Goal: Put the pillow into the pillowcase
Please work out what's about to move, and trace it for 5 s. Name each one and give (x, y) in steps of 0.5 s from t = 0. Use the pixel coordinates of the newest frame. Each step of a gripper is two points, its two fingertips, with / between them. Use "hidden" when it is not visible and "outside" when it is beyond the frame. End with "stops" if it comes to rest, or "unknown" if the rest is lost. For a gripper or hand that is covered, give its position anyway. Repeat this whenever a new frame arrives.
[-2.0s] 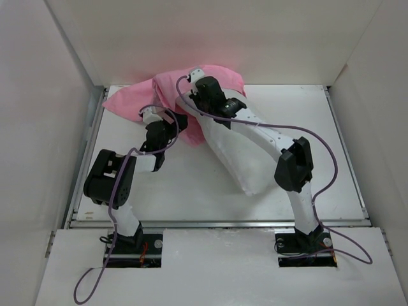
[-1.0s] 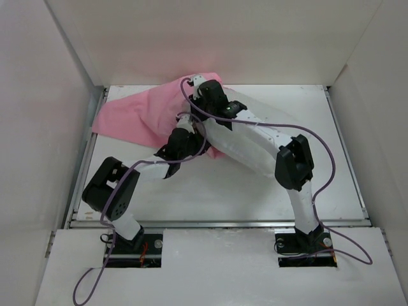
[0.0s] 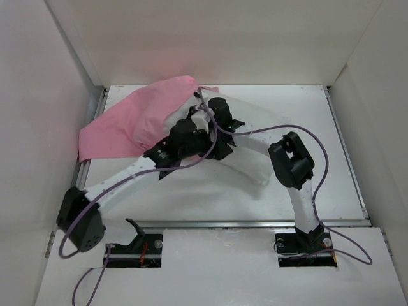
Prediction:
pink pillowcase: (144, 121) (143, 124) (143, 124) (143, 124) (145, 119) (157, 105) (161, 109) (165, 112) stops
robot's left gripper: (217, 145)/(231, 149) (163, 121)/(180, 115) (158, 121)/(167, 118) (175, 119)/(176, 119) (207, 114)/(208, 114) (233, 134)/(234, 134) (192, 117)/(216, 117) (136, 105)/(160, 93) (126, 107)/(148, 96) (120, 119)/(140, 106) (119, 165)/(132, 146)
robot's right gripper: (178, 127)/(179, 127) (183, 129)/(183, 128) (185, 127)/(185, 127) (183, 126)/(184, 126) (175, 109)/(175, 109) (192, 92)/(192, 92) (191, 102)/(201, 107) (174, 151)/(188, 141) (180, 153)/(186, 149) (220, 164)/(220, 164) (205, 158)/(207, 157)

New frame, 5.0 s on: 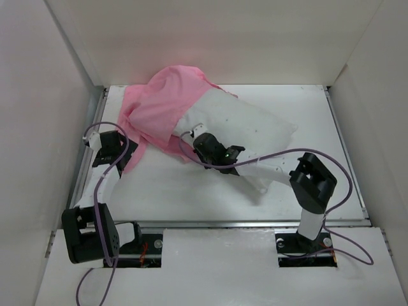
white pillow: (224, 125) (224, 125) (224, 125) (227, 127) (230, 129) (233, 131) (233, 131) (232, 130) (230, 129) (223, 130) (222, 130)
pink pillowcase: (165, 111) (165, 110) (165, 108) (161, 117) (157, 125) (154, 132) (154, 131) (154, 131) (153, 130) (159, 121) (157, 125)
robot's left gripper: (119, 165)/(132, 146) (124, 161)/(131, 151) (112, 142)/(112, 141) (75, 131)/(78, 124) (96, 105)/(116, 91) (187, 97)/(211, 101) (195, 110)/(211, 115) (203, 111)/(204, 111) (208, 103)/(209, 104) (222, 99)/(223, 99) (215, 119)/(216, 119)
robot's right gripper: (205, 158)/(207, 157) (179, 157)/(189, 147) (187, 152)/(187, 152) (220, 167)/(220, 167) (213, 162)/(233, 155) (246, 125)/(268, 125) (240, 118)/(260, 118) (227, 124)/(241, 120) (232, 116)/(232, 116) (214, 116)/(214, 116) (215, 116)/(222, 116)

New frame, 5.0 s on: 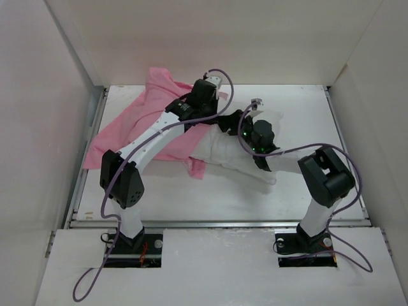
white pillow: (222, 130) (223, 131) (223, 132) (230, 139) (234, 142) (237, 147) (236, 146) (234, 144) (234, 144) (234, 142) (231, 141)
pink pillowcase: (157, 125) (155, 127) (154, 128) (156, 127) (165, 126) (173, 128) (171, 124) (173, 123) stops
robot's left gripper: (215, 118)/(216, 119) (199, 98)/(200, 98) (199, 91)/(200, 91) (201, 93)/(202, 93) (235, 111)/(236, 111) (248, 122)/(249, 123) (244, 124)/(262, 137) (202, 127)/(226, 135) (161, 167)/(182, 161) (170, 163)/(191, 158) (180, 150)/(185, 149)
robot's right gripper: (215, 116)/(222, 116) (228, 102)/(243, 97) (207, 118)/(216, 110) (218, 116)/(218, 116) (220, 112)/(220, 112) (231, 112)/(231, 112) (237, 110)/(240, 112) (235, 94)/(252, 95) (202, 157)/(220, 142) (215, 144)/(215, 144) (212, 142)/(212, 142)

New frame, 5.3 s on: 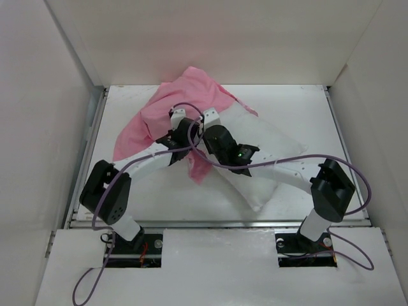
white pillow: (229, 140) (223, 138) (217, 135) (214, 134) (214, 134) (215, 134) (210, 132) (203, 136) stops
pink pillowcase: (176, 121) (166, 122) (156, 124) (152, 124) (152, 125) (152, 125) (146, 139) (141, 152) (140, 154) stops
robot's left gripper: (186, 142)/(187, 142) (197, 146)/(198, 146) (215, 161)/(220, 163) (174, 162)/(192, 156) (166, 161)/(184, 151) (186, 147)/(187, 146) (201, 155)/(202, 156) (214, 166)/(214, 166) (216, 153)/(232, 163) (172, 114)/(197, 111) (172, 125)/(182, 124)
robot's right gripper: (210, 136)/(210, 136) (206, 124)/(206, 124) (199, 122)/(199, 122) (200, 124)/(200, 124) (200, 125)/(200, 125) (199, 125)/(199, 125) (197, 118)/(197, 118) (187, 133)/(187, 133) (193, 134)/(202, 135) (220, 114)/(237, 116) (232, 110)/(251, 114)

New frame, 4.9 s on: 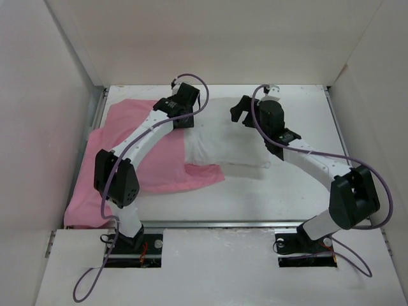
white pillow: (201, 135) (203, 133) (208, 129) (226, 131) (230, 137) (226, 139) (227, 139) (234, 143) (231, 142) (236, 145) (244, 147)
pink pillowcase: (140, 156) (142, 153) (144, 146) (158, 137) (157, 134) (153, 135) (154, 135) (165, 126) (170, 125) (183, 125) (193, 125)
robot's left gripper: (175, 125)/(185, 124) (171, 125)/(172, 125) (187, 103)/(187, 103) (243, 108)/(244, 109) (219, 135)/(220, 135) (212, 120)/(213, 120) (208, 113)/(209, 113) (218, 100)/(219, 100) (250, 124)/(251, 125) (250, 139)/(251, 140) (239, 129)/(240, 129)
robot's right gripper: (232, 109)/(251, 113) (235, 111)/(254, 115) (230, 113)/(230, 113) (259, 107)/(260, 107) (257, 127)/(278, 129) (226, 102)/(243, 92) (213, 112)/(213, 112) (223, 105)/(223, 105) (223, 101)/(223, 101) (242, 102)/(242, 102) (240, 99)/(251, 104)

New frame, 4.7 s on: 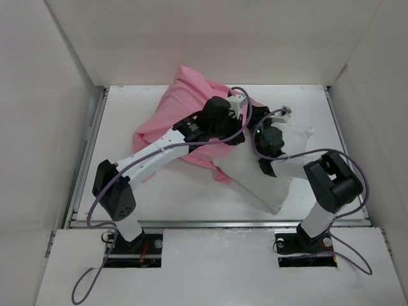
white pillow: (242, 147) (245, 147) (245, 145) (245, 145) (246, 141) (232, 135) (225, 129) (223, 136) (224, 143) stops
pink pillowcase: (193, 124) (194, 127) (194, 126) (193, 126) (194, 122) (179, 124) (170, 140) (166, 150) (167, 153) stops
robot's left gripper: (244, 139)/(245, 140) (229, 122)/(247, 127) (188, 130)/(211, 135) (192, 172)/(213, 171) (208, 159)/(210, 159) (212, 152)/(213, 152) (219, 151)/(220, 152) (210, 157)/(229, 162) (209, 129)/(233, 138) (204, 131)/(224, 135) (202, 130)/(203, 131)
robot's right gripper: (242, 100)/(246, 104) (242, 100)/(258, 104) (236, 132)/(257, 129) (222, 159)/(242, 151) (225, 150)/(243, 146) (216, 132)/(216, 132) (211, 115)/(211, 115) (213, 122)/(218, 123) (232, 116)/(248, 123) (273, 124)/(289, 135) (269, 132)/(273, 135)

